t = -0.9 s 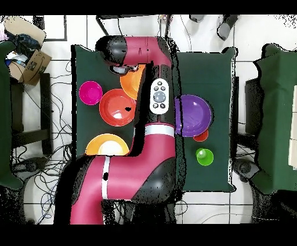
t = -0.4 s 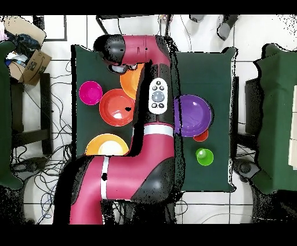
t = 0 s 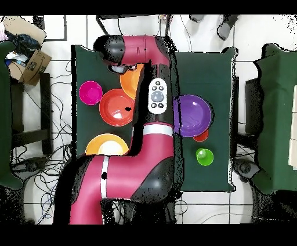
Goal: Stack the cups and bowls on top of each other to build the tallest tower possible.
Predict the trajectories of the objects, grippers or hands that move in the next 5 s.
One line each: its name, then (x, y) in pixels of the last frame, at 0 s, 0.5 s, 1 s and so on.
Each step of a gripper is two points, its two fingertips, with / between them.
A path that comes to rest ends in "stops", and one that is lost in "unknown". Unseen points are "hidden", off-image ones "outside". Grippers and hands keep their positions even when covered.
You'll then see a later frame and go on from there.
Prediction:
orange bowl: (142, 79) (140, 78) (141, 78) (141, 78) (142, 79) (143, 80) (148, 82) (153, 81) (157, 73) (162, 71) (169, 80)
gripper: (126, 62)/(135, 65) (125, 61)/(133, 63) (125, 61)/(133, 63) (125, 61)/(134, 63) (127, 60)/(136, 62) (129, 61)/(137, 63) (132, 70)/(138, 71) (138, 70)/(138, 70) (142, 63)/(142, 63) (143, 57)/(143, 57) (150, 61)/(150, 61)

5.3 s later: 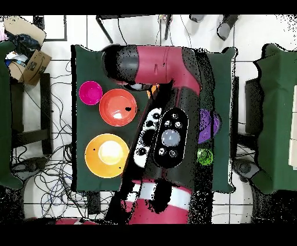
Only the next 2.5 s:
orange bowl: (174, 90) (177, 97) (177, 97) (177, 93) (179, 92) (187, 84)
purple bowl: (199, 125) (207, 135) (208, 138) stops
gripper: (157, 72)/(157, 72) (161, 86)/(161, 86) (155, 81)/(155, 81) (156, 79)/(156, 79) (157, 79)/(157, 79) (163, 73)/(163, 73)

